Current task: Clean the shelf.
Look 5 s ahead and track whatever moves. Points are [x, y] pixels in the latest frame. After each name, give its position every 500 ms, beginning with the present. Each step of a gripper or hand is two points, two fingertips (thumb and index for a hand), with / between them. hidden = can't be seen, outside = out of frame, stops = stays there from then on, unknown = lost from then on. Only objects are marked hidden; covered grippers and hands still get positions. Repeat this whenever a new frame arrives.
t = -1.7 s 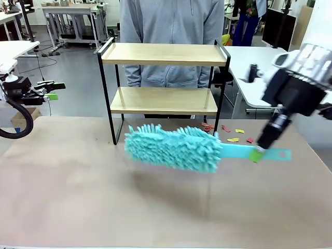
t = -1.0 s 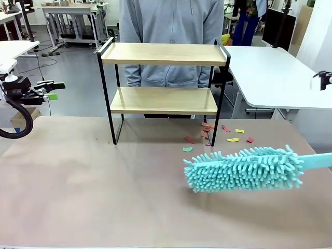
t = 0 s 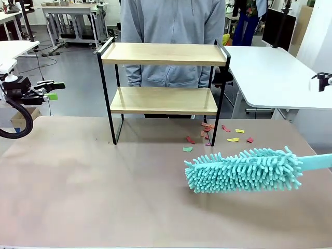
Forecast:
turquoise microfiber duster: [262, 169] [240, 151] [217, 134] [200, 124] [185, 117] [169, 109] [167, 115] stops
robot's left gripper: [58, 97]/[65, 86] [59, 97]/[66, 86] [67, 95]/[73, 83] [69, 110]/[73, 96] [74, 117]/[80, 104] [76, 117]/[81, 105] [93, 123]/[100, 110] [102, 126]/[109, 111] [121, 128]/[126, 113] [135, 122]/[137, 115] [137, 119]/[137, 118]
robot's right gripper: outside outside [283, 130]/[284, 132] [255, 113]/[256, 115] [227, 107]/[228, 110] [229, 109]/[231, 111] [225, 114]/[226, 116] [221, 115]/[222, 118] stops

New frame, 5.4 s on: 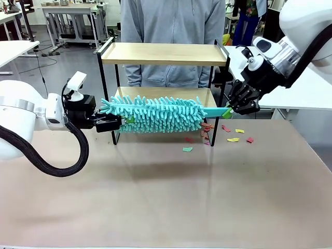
turquoise microfiber duster: [166, 114] [166, 115] [166, 116] [167, 117] [167, 116] [151, 66] [101, 42] [43, 27] [12, 30] [24, 58] [31, 76]
robot's left gripper: [137, 120]/[137, 117] [136, 120]/[137, 117] [136, 120]/[137, 118] [136, 121]/[137, 118] [136, 121]/[137, 118] [121, 82]/[122, 80] [59, 6]/[58, 4] outside outside [20, 79]/[15, 78] [23, 83]/[19, 82]
robot's right gripper: [223, 115]/[224, 118] [222, 109]/[228, 122] [228, 88]/[235, 105] [273, 57]/[276, 73] [291, 61]/[292, 75] stops

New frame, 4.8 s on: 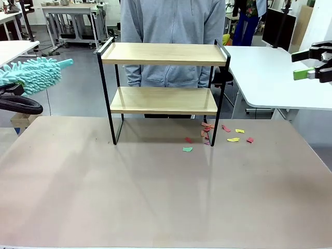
turquoise microfiber duster: [31, 76] [32, 76] [32, 76] [32, 76] [34, 76] [36, 75] [37, 75] [41, 77] [41, 74] [78, 73] [140, 79]
human hand: outside outside outside [42, 53]/[51, 74] [50, 57]/[58, 72] [59, 60]/[65, 70] [60, 61]/[67, 70] [66, 62]/[72, 71] [67, 61]/[74, 71] [89, 64]/[95, 72] [125, 72]/[131, 75]
robot's left gripper: [22, 82]/[17, 82] [23, 83]/[19, 82] [23, 83]/[19, 82] [23, 83]/[19, 82] [23, 83]/[19, 82] [33, 85]/[9, 81] [23, 65]/[3, 64] outside outside outside outside

